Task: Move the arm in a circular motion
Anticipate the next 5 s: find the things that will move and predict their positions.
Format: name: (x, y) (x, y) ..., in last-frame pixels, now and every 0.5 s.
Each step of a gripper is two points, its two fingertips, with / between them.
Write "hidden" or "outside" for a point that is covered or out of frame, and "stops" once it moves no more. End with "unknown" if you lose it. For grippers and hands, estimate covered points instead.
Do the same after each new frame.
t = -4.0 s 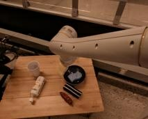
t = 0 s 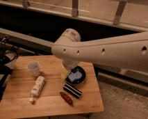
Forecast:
robot's right gripper: (64, 79)/(80, 61) (65, 79)/(81, 61) (65, 79)/(80, 61) (68, 69)/(84, 54) (71, 62)/(86, 50) (65, 63)/(79, 50) (65, 63)/(79, 50) (70, 68)/(84, 54) (65, 66)/(79, 52) (67, 65)/(79, 51) (67, 64)/(79, 50)

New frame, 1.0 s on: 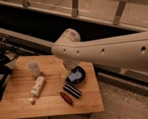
robot's right gripper: (65, 79)/(80, 61) (68, 69)/(84, 54) (71, 62)/(86, 50) (65, 63)/(79, 50) (65, 63)/(79, 50) (70, 68)/(84, 54) (65, 66)/(79, 52) (67, 65)/(79, 51) (67, 64)/(79, 50) (70, 66)/(82, 52) (72, 64)/(85, 50)

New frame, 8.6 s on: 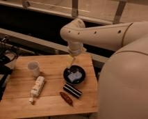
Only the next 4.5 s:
robot's right gripper: (69, 68)/(82, 53) (65, 68)/(77, 52) (65, 60)/(81, 48) (67, 54)/(83, 44) (65, 60)/(81, 48) (61, 66)/(78, 53) (64, 72)/(81, 58) (63, 72)/(81, 58) (63, 73)/(80, 59) (61, 75)/(79, 60)

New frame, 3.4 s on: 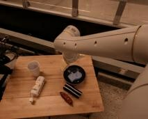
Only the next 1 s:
robot's right gripper: (63, 72)/(81, 58) (62, 73)/(80, 59) (62, 74)/(79, 60)

